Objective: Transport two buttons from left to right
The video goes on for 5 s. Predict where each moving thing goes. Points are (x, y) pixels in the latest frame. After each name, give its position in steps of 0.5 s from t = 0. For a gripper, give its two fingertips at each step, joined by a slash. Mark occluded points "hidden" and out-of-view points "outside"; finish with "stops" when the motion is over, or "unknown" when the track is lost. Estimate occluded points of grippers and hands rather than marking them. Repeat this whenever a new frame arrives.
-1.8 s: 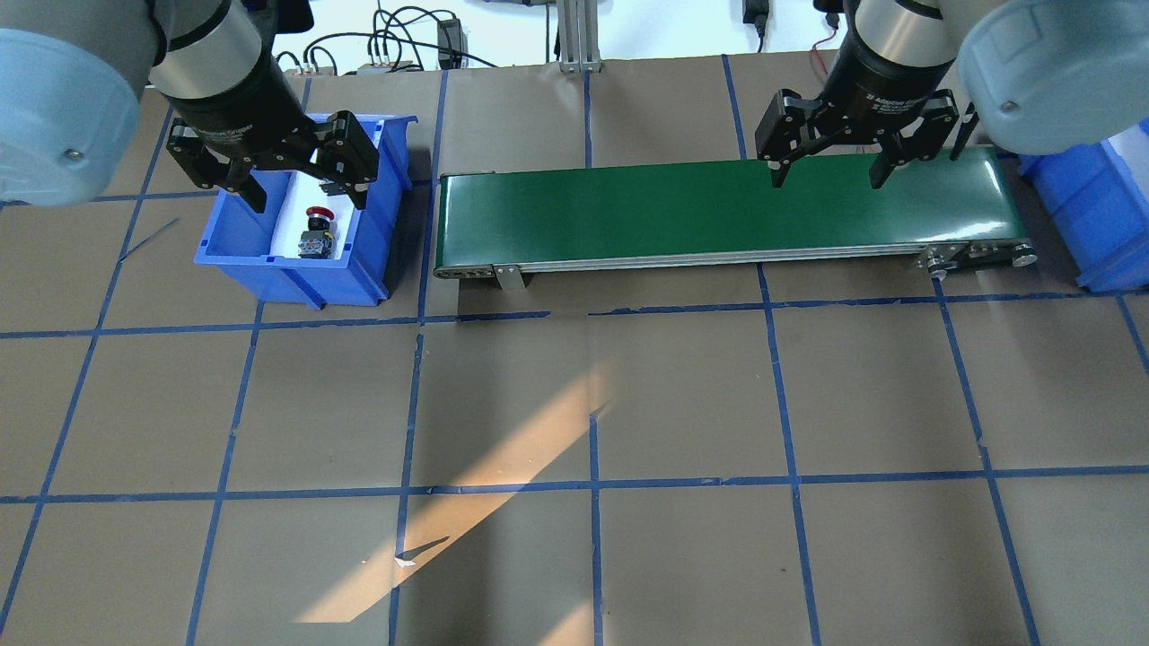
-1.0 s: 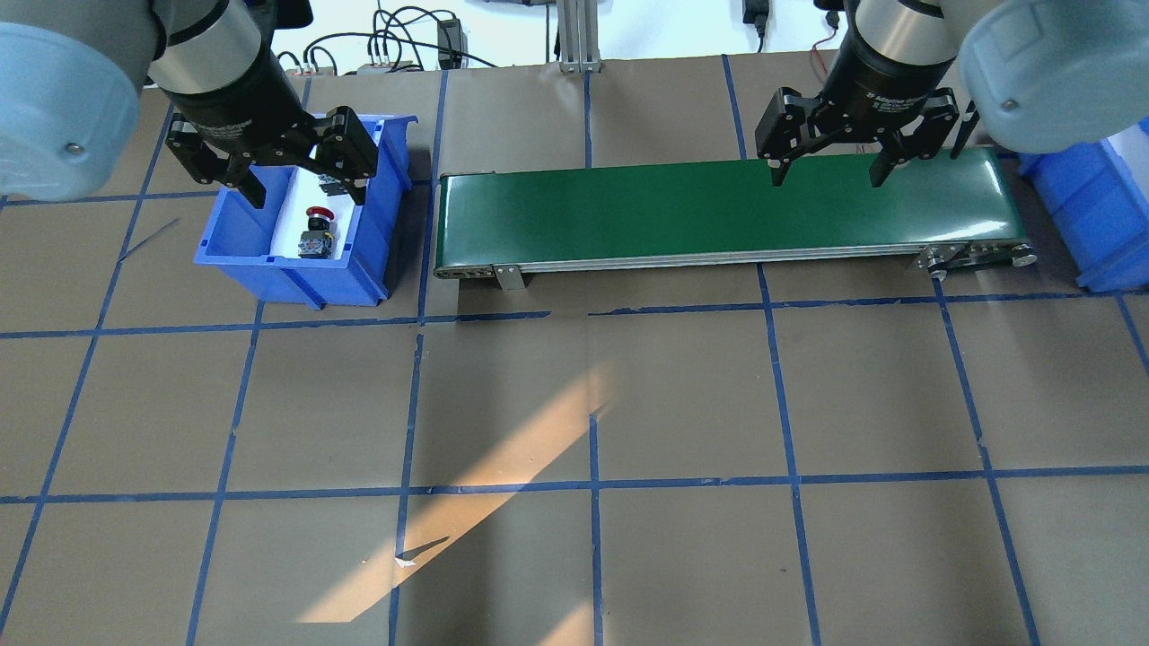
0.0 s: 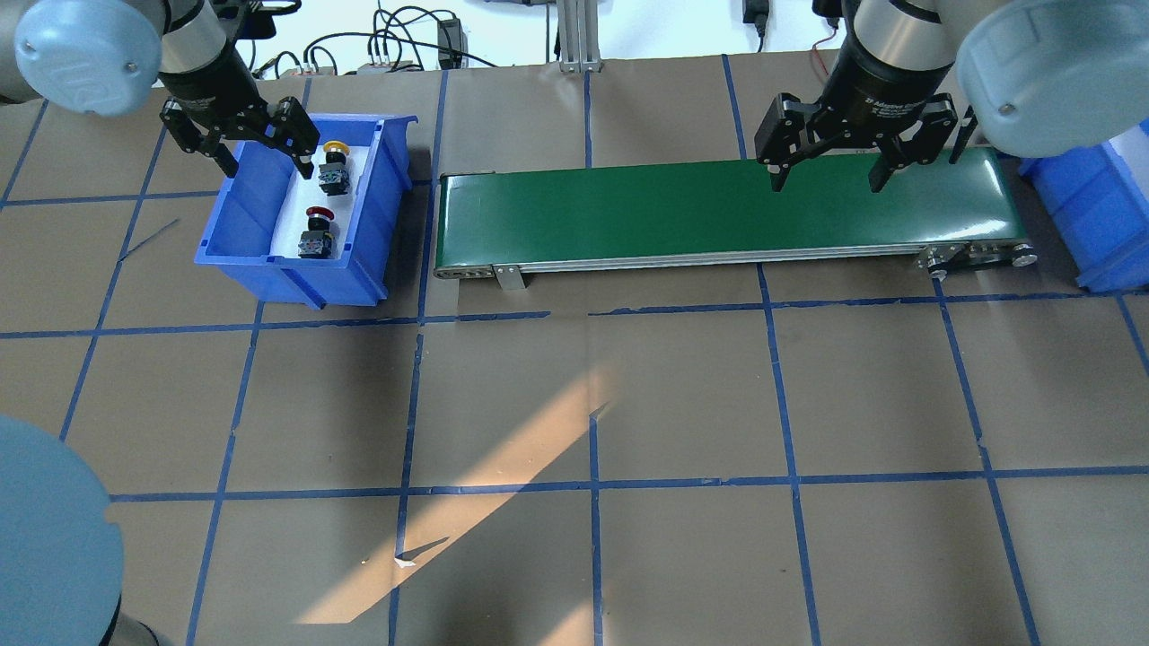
red push button: (316, 231) (316, 231) (316, 231) (316, 231) (308, 219) (297, 202) (314, 184) (400, 170) (442, 168) (450, 169) (454, 169)
robot's left gripper: (237, 172)/(307, 173) (265, 191)/(327, 194) (283, 211)/(338, 214) (291, 225)/(338, 228) (306, 235)/(330, 236) (292, 208)/(317, 209) (295, 171)/(324, 173) (403, 155)/(431, 154) (432, 160)/(459, 158) (439, 162)/(466, 159) (441, 162)/(468, 159)

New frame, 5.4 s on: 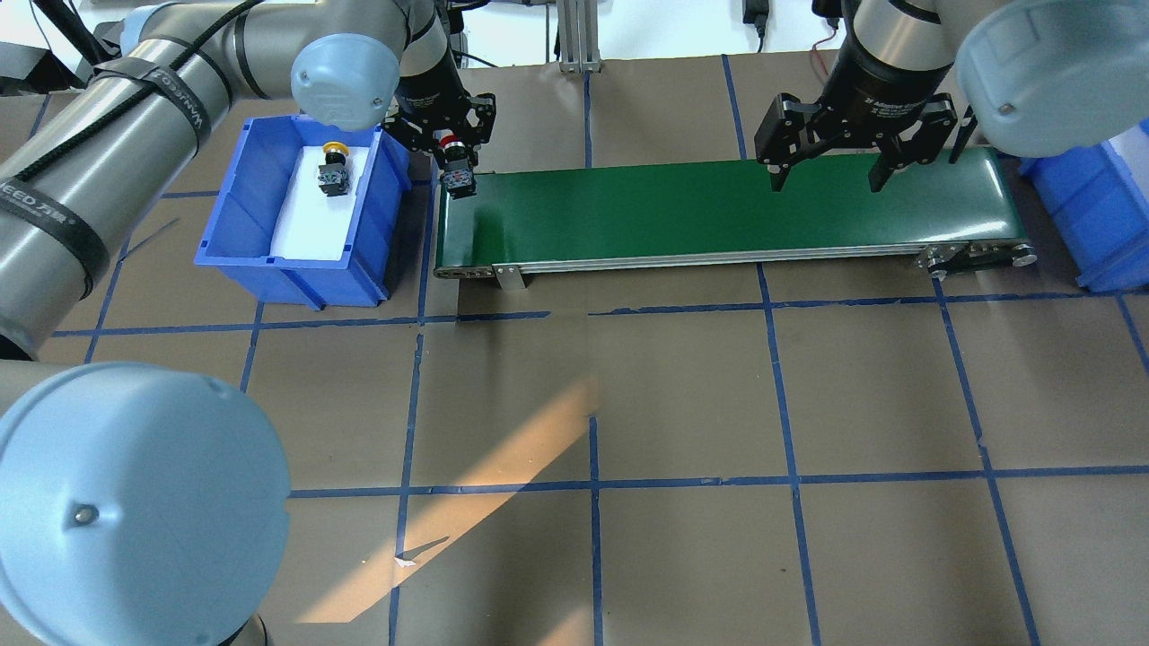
red push button: (458, 169) (466, 176) (478, 194) (489, 204) (498, 206) (507, 206) (514, 206) (523, 206) (533, 205) (542, 205) (552, 205)
robot's left gripper: (446, 162)/(473, 158) (453, 167)/(480, 163) (468, 189)/(494, 187) (474, 201)/(502, 199) (455, 193)/(512, 189) (425, 165)/(491, 158) (304, 135)/(374, 117) (262, 141)/(325, 124) (288, 162)/(344, 147) (310, 171)/(359, 161) (326, 180)/(362, 172)

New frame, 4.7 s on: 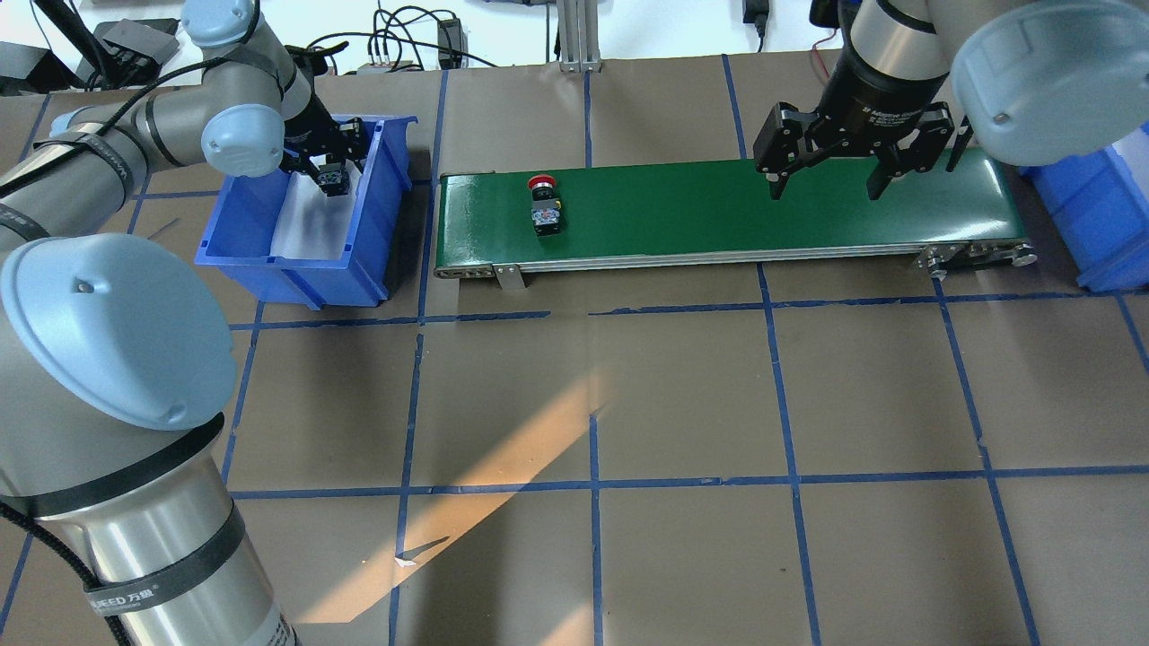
red push button: (546, 205) (556, 205) (565, 205) (574, 205) (584, 203) (594, 203) (603, 201) (611, 201) (621, 201) (630, 201) (641, 199)
yellow push button: (334, 169) (323, 156) (298, 132) (361, 120) (423, 154) (457, 190) (467, 199) (478, 202) (488, 203) (497, 203) (508, 201)
robot's left gripper: (318, 177)/(363, 167) (331, 176)/(355, 171) (294, 141)/(321, 135) (353, 127)/(384, 123) (425, 157)/(454, 154) (451, 205)/(479, 202) (456, 208)/(484, 204) (428, 197)/(491, 186) (380, 197)/(455, 182) (330, 209)/(412, 198) (315, 238)/(402, 229)

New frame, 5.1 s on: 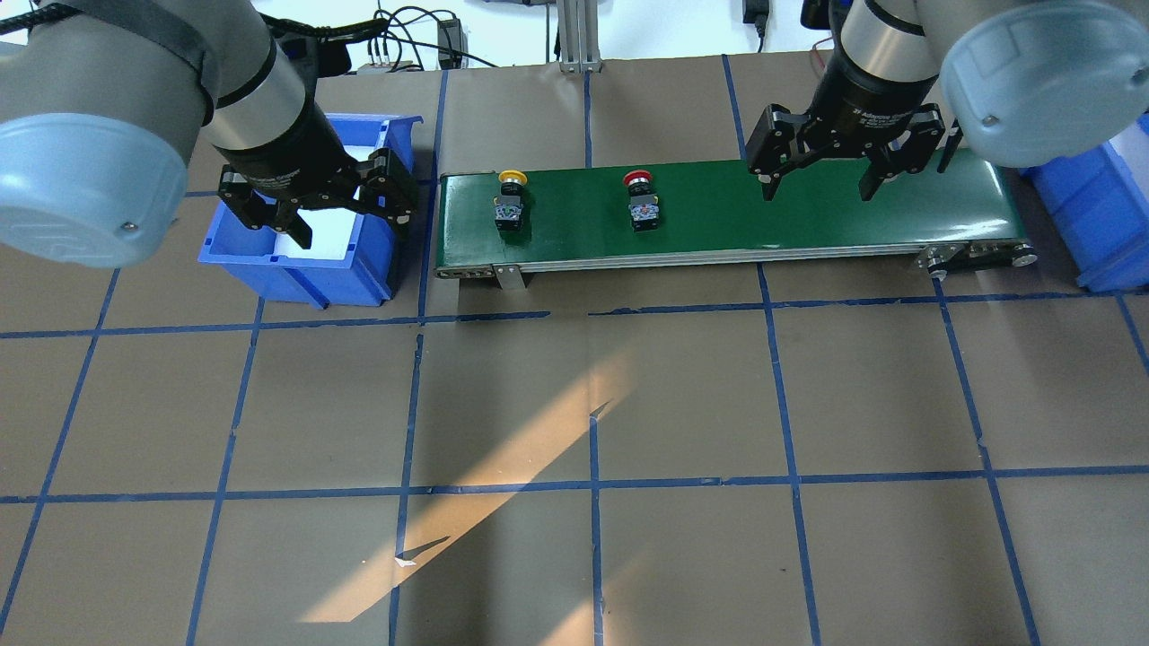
red push button: (643, 199) (652, 199) (662, 199) (671, 198) (681, 197) (690, 197) (699, 197) (709, 196) (718, 196) (728, 195) (738, 194)
yellow push button: (510, 201) (519, 201) (527, 201) (537, 200) (547, 199) (556, 199) (565, 199) (574, 197) (584, 197) (593, 197) (604, 196)
robot's right gripper: (770, 193)/(859, 194) (770, 193)/(860, 193) (770, 194)/(859, 195) (770, 194)/(859, 194) (771, 193)/(860, 194) (771, 193)/(861, 194) (772, 193)/(861, 193) (773, 191)/(863, 192) (775, 190)/(865, 191) (782, 192)/(872, 193) (798, 187)/(888, 188)

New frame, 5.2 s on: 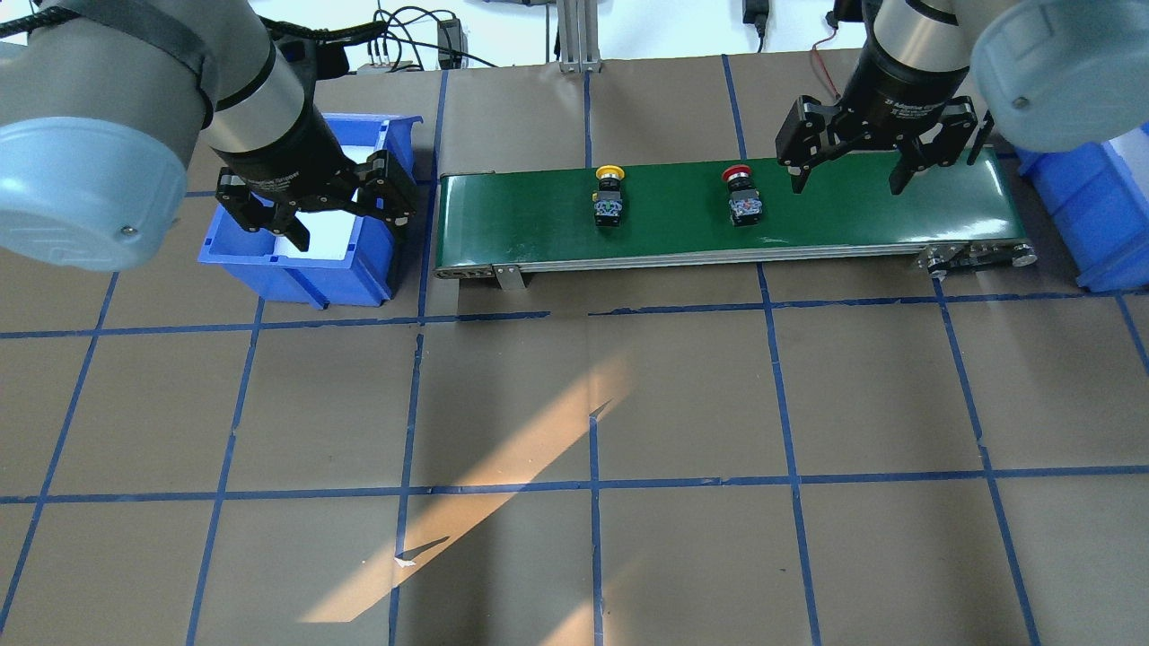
red push button: (743, 194) (752, 194) (761, 193) (770, 192) (779, 192) (789, 192) (798, 192) (807, 191) (816, 190) (824, 190) (834, 190)
yellow push button: (609, 196) (617, 195) (626, 194) (635, 194) (644, 194) (654, 192) (663, 192) (671, 192) (680, 192) (689, 192) (698, 190)
robot's right gripper: (799, 185)/(889, 187) (812, 168)/(901, 171) (841, 143)/(927, 147) (857, 129)/(937, 135) (865, 135)/(941, 141) (860, 142)/(934, 148) (857, 145)/(931, 151) (856, 147)/(928, 153) (848, 152)/(918, 157) (816, 171)/(885, 174) (809, 183)/(873, 186)

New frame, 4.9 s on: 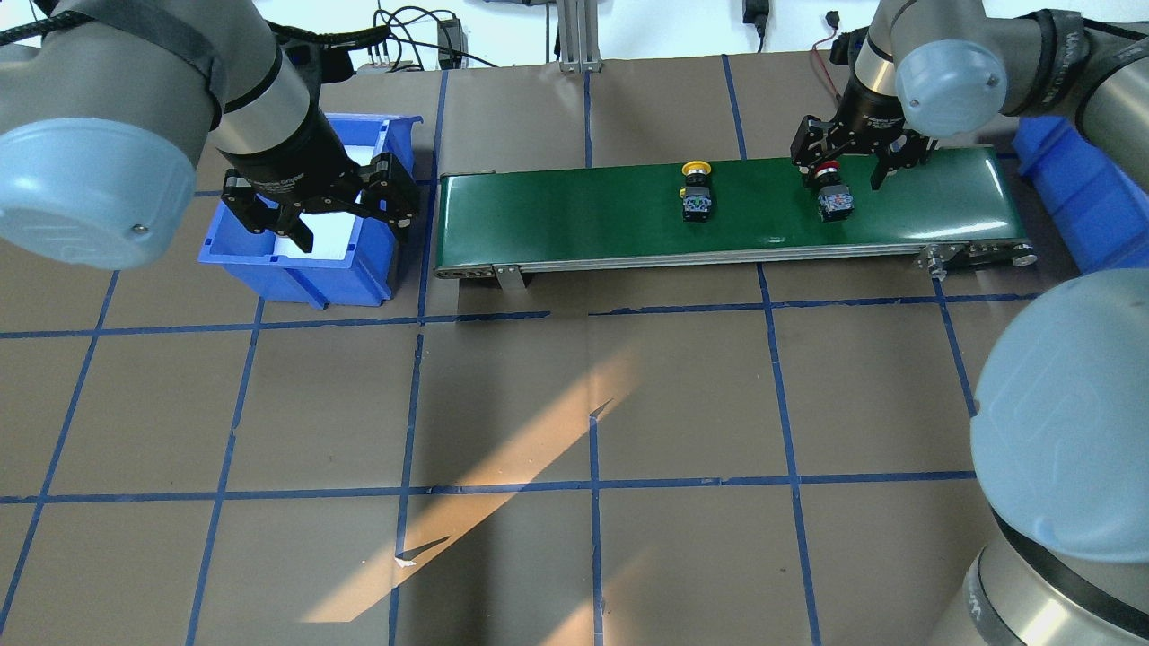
red push button: (833, 190) (842, 190) (869, 182) (924, 169) (1033, 164) (1099, 169) hidden hidden (1147, 190) stops
yellow push button: (697, 190) (706, 190) (714, 190) (723, 190) (733, 188) (743, 188) (751, 187) (761, 187) (770, 187) (780, 185) (788, 185)
robot's right gripper: (809, 182)/(873, 184) (811, 203)/(868, 205) (827, 208)/(861, 208) (907, 184)/(939, 185) (1020, 182)/(1054, 182) (1109, 185)/(1142, 180) outside outside outside outside outside

